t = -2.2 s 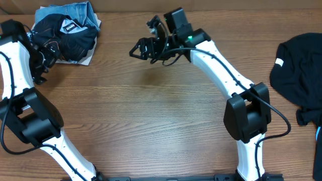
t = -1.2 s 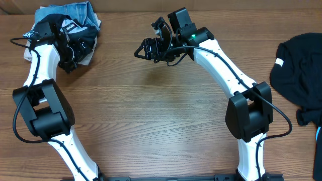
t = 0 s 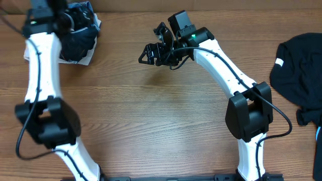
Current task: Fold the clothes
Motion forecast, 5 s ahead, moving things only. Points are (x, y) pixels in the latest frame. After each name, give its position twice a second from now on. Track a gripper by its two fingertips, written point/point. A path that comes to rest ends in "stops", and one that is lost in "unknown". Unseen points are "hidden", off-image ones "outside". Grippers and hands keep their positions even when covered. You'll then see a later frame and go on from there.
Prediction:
robot's left gripper: (75, 25)/(94, 17) (91, 29)/(112, 32) (86, 24)/(109, 34) (84, 26)/(105, 37) (84, 34)/(104, 44) (76, 36)/(94, 45) (77, 37)/(93, 46) (75, 35)/(94, 46) (72, 34)/(89, 44) (74, 33)/(89, 43) (76, 34)/(89, 43)
robot's right gripper: (141, 62)/(157, 62) (141, 63)/(157, 63) (143, 67)/(160, 67) (144, 67)/(161, 66) (145, 67)/(161, 66) (146, 66)/(163, 65) (146, 66)/(163, 65) (150, 65)/(166, 64) stops

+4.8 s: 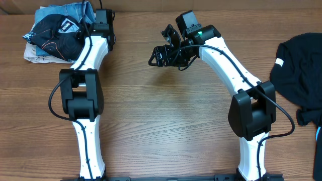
black patterned jersey: (58, 37) (59, 37) (59, 37) (61, 37) (63, 36) (65, 36) (67, 36) (66, 37) (67, 37) stops
robot's left gripper: (76, 34)/(88, 42) (78, 36)/(91, 46) (79, 37)/(90, 47) (81, 40)/(86, 44) (83, 37)/(83, 37) (94, 27)/(94, 27) (93, 27)/(94, 28) (71, 26)/(93, 32) (82, 8)/(107, 14) (47, 29)/(73, 28) (17, 56)/(37, 44)

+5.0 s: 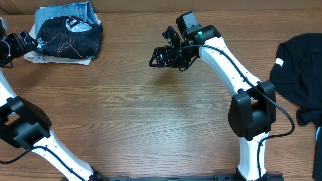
black patterned jersey: (69, 38) (69, 38) (70, 38) (71, 38) (71, 38) (71, 38) (71, 38) (72, 37) (69, 36) (62, 34) (63, 34)
robot's left gripper: (17, 56)/(37, 44) (26, 57)/(43, 45) (34, 56)/(48, 44) (43, 51)/(56, 41) (42, 55)/(54, 45) (37, 51)/(50, 41) (42, 47)/(44, 45) (47, 36)/(47, 36) (35, 24)/(35, 24) (30, 31)/(30, 31) (20, 46)/(40, 34)

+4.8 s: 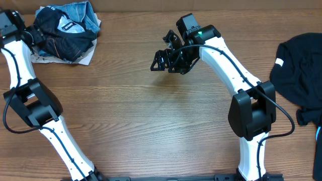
robot's left gripper: (23, 44)/(40, 34) (8, 35)/(29, 20) outside outside/(28, 30) (25, 106)/(72, 102) (56, 143)/(104, 147) stops
robot's right gripper: (152, 70)/(169, 71) (155, 68)/(173, 69) (183, 37)/(208, 40) (212, 52)/(244, 50) (232, 97)/(264, 96) (230, 95)/(258, 94) (227, 90)/(256, 90) (227, 96)/(255, 97) (229, 99)/(258, 101) (247, 101)/(275, 106) (238, 102)/(263, 106)

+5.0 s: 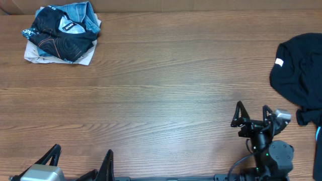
robot's left gripper: (55, 143)/(103, 146) (55, 143)/(103, 146) (55, 143)/(103, 146) (55, 143)/(103, 146) (55, 143)/(103, 146) (55, 143)/(103, 146) (56, 144)/(104, 146) (58, 127)/(95, 127) (82, 102)/(109, 104) (92, 103)/(115, 104) (94, 105)/(117, 105)
robot's right gripper: (238, 102)/(263, 106) (237, 97)/(262, 98) (237, 97)/(262, 97) (233, 100)/(257, 102) stops

